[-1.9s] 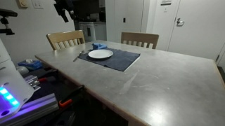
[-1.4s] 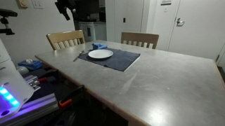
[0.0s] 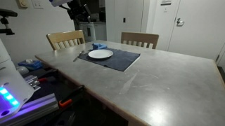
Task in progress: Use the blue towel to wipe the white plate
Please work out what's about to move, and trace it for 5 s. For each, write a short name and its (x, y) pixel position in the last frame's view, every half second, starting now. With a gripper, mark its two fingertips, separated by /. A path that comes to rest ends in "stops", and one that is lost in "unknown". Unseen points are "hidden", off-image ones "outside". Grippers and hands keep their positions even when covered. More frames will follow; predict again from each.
gripper: (89, 22)/(79, 24) (94, 24)/(84, 26) (96, 28)/(87, 29) (94, 29)/(85, 30) (96, 37)/(87, 36) (100, 39)/(91, 40) (98, 44)/(90, 44) (99, 45)/(91, 45) (99, 45)/(91, 45) (98, 47)/(93, 47) (97, 47)/(96, 47)

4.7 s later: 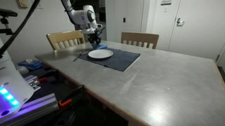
blue towel: (99, 46) (99, 45) (99, 39) (100, 33) (102, 37) (101, 45) (99, 49) (99, 52) (98, 53) (99, 54) (101, 54)
gripper: (98, 47)/(94, 47) (97, 47)/(96, 46) (98, 39)/(97, 39) (98, 33)/(97, 33) (100, 37)/(99, 37) (100, 45)/(99, 45) (96, 48)/(95, 48) (96, 54)/(95, 53) (95, 54)/(94, 54) (97, 56)/(96, 56) (101, 58)/(101, 58)

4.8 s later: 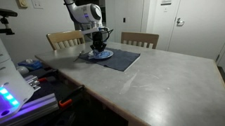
blue towel: (101, 55) (103, 54) (105, 52) (107, 52) (104, 53) (102, 54) (101, 54) (104, 52) stops
gripper: (100, 57)/(99, 57) (103, 57)/(102, 58) (105, 56)/(105, 56) (105, 53)/(105, 53) (100, 52)/(100, 52) (96, 54)/(95, 54) (102, 57)/(101, 57) (105, 54)/(104, 54) (101, 53)/(100, 53) (102, 56)/(101, 56) (104, 57)/(103, 57)

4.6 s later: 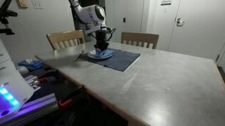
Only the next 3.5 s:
blue towel: (104, 54) (104, 52) (104, 51) (105, 49) (105, 44) (101, 41) (101, 47) (101, 47)
gripper: (102, 56)/(102, 56) (104, 57)/(104, 57) (105, 54)/(104, 54) (103, 52)/(103, 52) (105, 42)/(104, 42) (99, 41)/(98, 41) (99, 48)/(98, 48) (101, 46)/(98, 46)

